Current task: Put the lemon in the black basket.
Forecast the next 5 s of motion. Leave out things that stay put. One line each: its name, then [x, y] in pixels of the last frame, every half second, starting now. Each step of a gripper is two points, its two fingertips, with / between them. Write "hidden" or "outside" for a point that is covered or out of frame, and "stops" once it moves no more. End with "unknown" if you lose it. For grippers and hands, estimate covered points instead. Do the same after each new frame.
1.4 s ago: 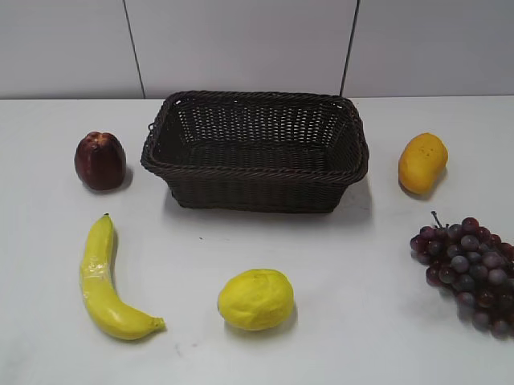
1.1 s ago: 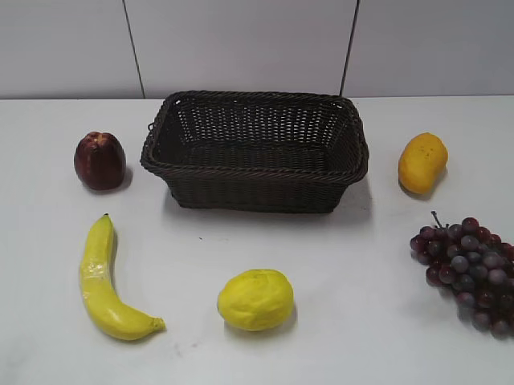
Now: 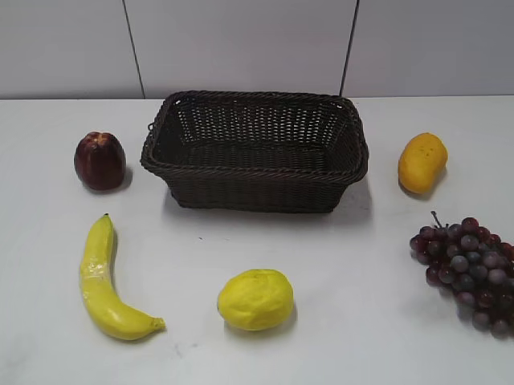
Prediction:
yellow lemon: [255, 299] [255, 299] [255, 299] [255, 299] [255, 299] [255, 299] [255, 299] [256, 300] [266, 287] [289, 202] [277, 109]
robot's left gripper: outside outside outside outside [94, 206]/[128, 244] [223, 227]/[244, 275] [257, 243]/[268, 295] [269, 270]/[282, 320] [267, 289]/[281, 335] [305, 199]/[325, 240] [276, 39]/[306, 63]

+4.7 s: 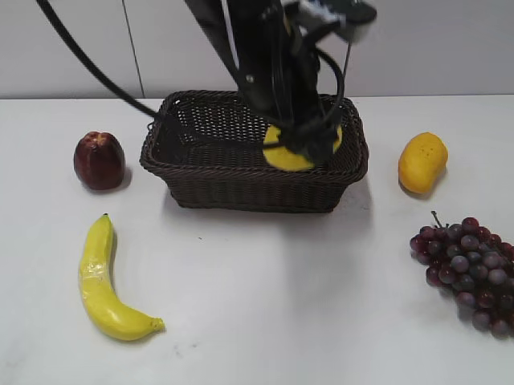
yellow lemon: [302, 144] [263, 90] [258, 140] [262, 142] [264, 144] stops
robot's left gripper: [308, 131]/[332, 166] [266, 68]/[294, 89] [265, 128]/[289, 149] [252, 137]/[280, 163] [133, 90]/[170, 105] outside/[33, 110] outside outside outside stops

